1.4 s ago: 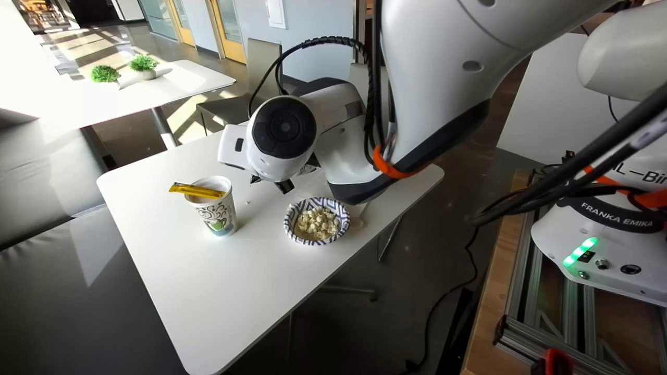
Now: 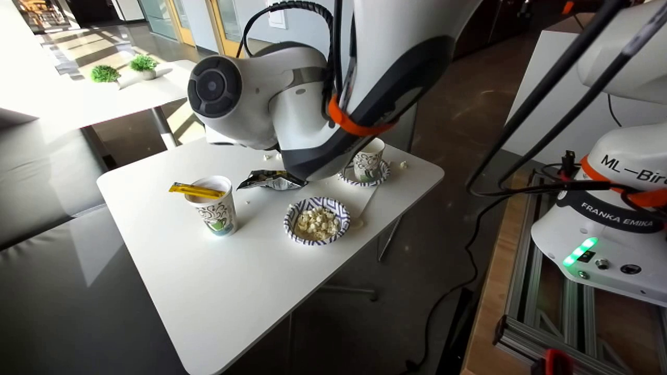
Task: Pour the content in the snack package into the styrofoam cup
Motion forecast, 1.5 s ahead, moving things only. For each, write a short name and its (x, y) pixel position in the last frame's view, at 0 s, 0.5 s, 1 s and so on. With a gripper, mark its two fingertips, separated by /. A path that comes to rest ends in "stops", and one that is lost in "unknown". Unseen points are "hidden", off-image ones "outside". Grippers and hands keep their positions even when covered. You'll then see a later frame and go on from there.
gripper: (269, 132)/(295, 156) (290, 101)/(319, 118) (324, 101)/(352, 113) (347, 122)/(373, 133)

